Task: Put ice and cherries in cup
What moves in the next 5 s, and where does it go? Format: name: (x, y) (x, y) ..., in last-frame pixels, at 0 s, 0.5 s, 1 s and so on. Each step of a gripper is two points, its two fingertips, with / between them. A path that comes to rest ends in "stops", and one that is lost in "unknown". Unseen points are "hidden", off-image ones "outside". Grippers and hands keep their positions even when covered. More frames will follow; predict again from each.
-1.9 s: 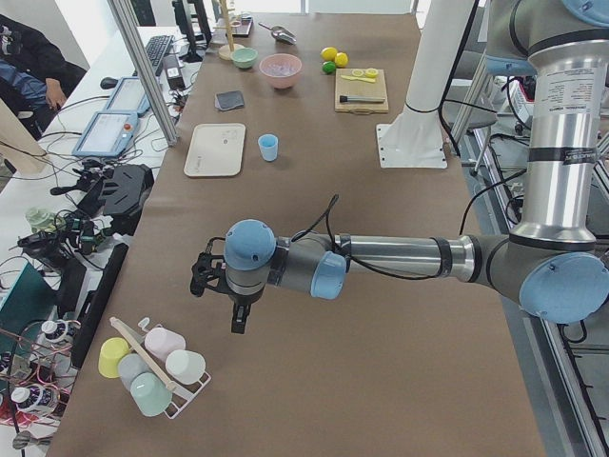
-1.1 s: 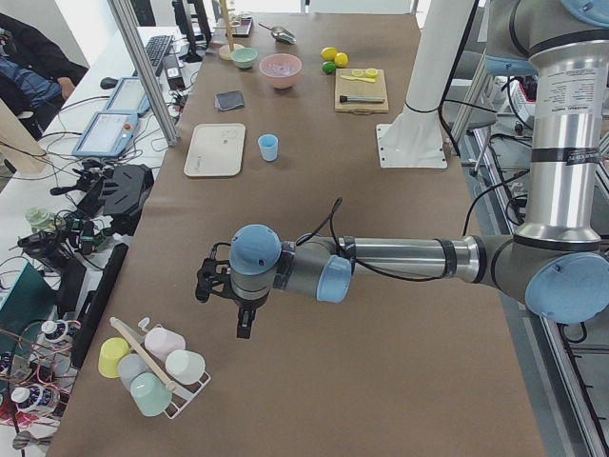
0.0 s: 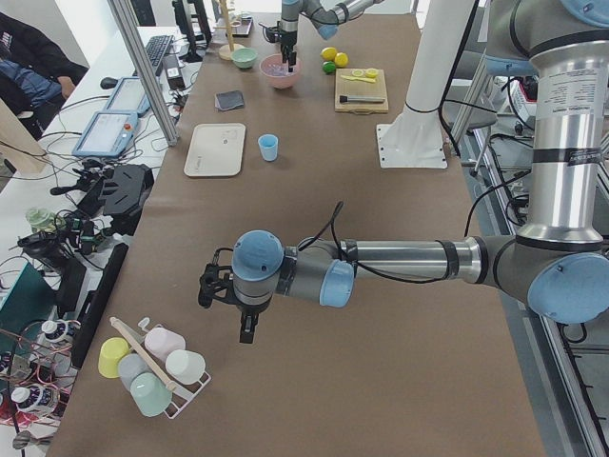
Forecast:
clear ice cube: (288, 71) (288, 71) (288, 71) (284, 74) (274, 82) (271, 111) (268, 132) hidden hidden hidden hidden
robot's right gripper: (291, 70)/(285, 62) (291, 74)/(287, 67) (291, 74)/(290, 71) (284, 70)/(283, 67) (273, 81)/(272, 78) (268, 115)/(269, 111) (268, 134)/(269, 130) (270, 129)/(271, 119) (279, 88)/(277, 78) (281, 67)/(277, 56) (274, 71)/(272, 59)

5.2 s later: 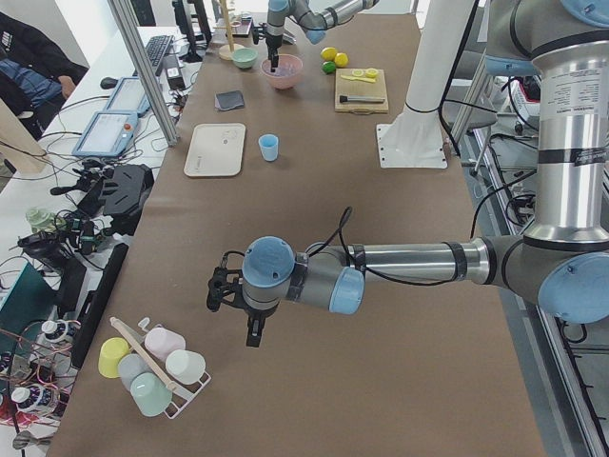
robot's left gripper: (253, 336)/(260, 300) (255, 338)/(261, 301) (257, 339)/(264, 303) (257, 340)/(263, 304) (256, 339)/(263, 303) (256, 339)/(263, 303) (256, 340)/(263, 304) (258, 343)/(264, 307) (258, 346)/(265, 309) stops
robot's right gripper: (273, 70)/(271, 59) (272, 70)/(270, 60) (273, 72)/(271, 63) (272, 70)/(271, 67) (271, 65)/(270, 62) (271, 68)/(270, 60) (270, 69)/(268, 59) (267, 69)/(266, 61) (266, 68)/(266, 64) (264, 65)/(264, 62) (268, 74)/(268, 71)

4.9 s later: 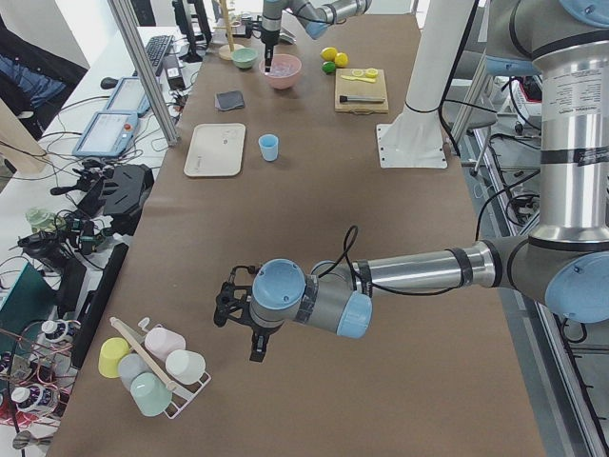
clear ice cube: (267, 70) (269, 108) hidden hidden hidden hidden hidden hidden hidden hidden hidden
robot's right gripper: (267, 68)/(267, 65) (270, 106)/(271, 103) (274, 132)/(276, 129) (272, 134)/(273, 130) (271, 117)/(273, 110) (282, 73)/(281, 67) (286, 69)/(284, 61) (285, 74)/(283, 67) (285, 73)/(284, 70) (285, 71)/(284, 68) (281, 62)/(280, 59)

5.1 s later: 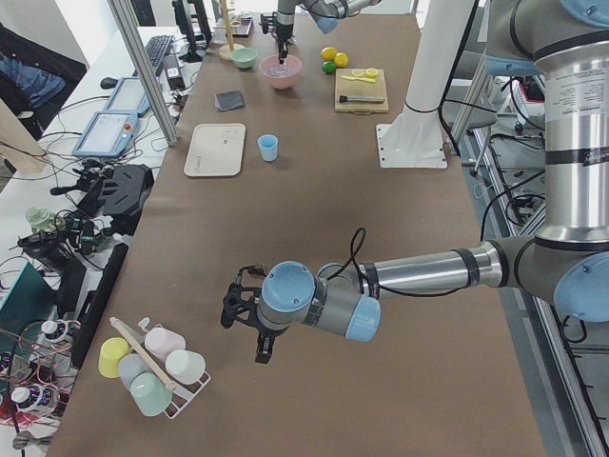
clear ice cube: (282, 63) (277, 90) (272, 116) (268, 136) hidden hidden hidden hidden hidden hidden hidden
dark red cherries: hidden hidden hidden hidden hidden hidden hidden (257, 271) (257, 271) (255, 266) (253, 256)
robot's left gripper: (261, 351)/(269, 315) (259, 349)/(267, 313) (259, 351)/(267, 314) (263, 353)/(270, 317) (263, 354)/(270, 317) (257, 337)/(262, 302) (251, 296)/(258, 268) (250, 276)/(259, 253) (251, 279)/(258, 260) (254, 274)/(257, 267) (247, 256)/(249, 250)
robot's right gripper: (280, 62)/(279, 59) (271, 91)/(272, 88) (268, 130)/(269, 127) (267, 136)/(269, 133) (267, 137)/(268, 133) (277, 127)/(277, 117) (289, 85)/(287, 76) (300, 51)/(295, 43) (312, 27)/(307, 21) (318, 16)/(313, 10) (321, 14)/(316, 8)

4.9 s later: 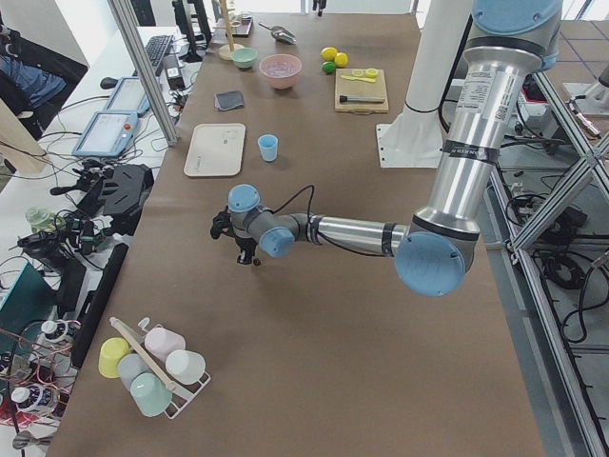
dark red cherries: (254, 262) (250, 222) (246, 183) (244, 152) (250, 145) (256, 138) (259, 136) (260, 137) (260, 140) stops
robot's left gripper: (250, 262)/(252, 256) (233, 211)/(235, 204) (237, 174)/(236, 168) (241, 153)/(240, 148) (248, 141)/(246, 136) (255, 137)/(253, 132) (256, 136)/(254, 131) (259, 136)/(255, 127) (262, 140)/(255, 124) (253, 147)/(251, 141) (254, 147)/(252, 142)
robot's right gripper: (320, 14)/(316, 8) (318, 13)/(315, 6) (299, 15)/(297, 6) (295, 16)/(293, 7) (295, 16)/(295, 10) (293, 10)/(292, 3) stops

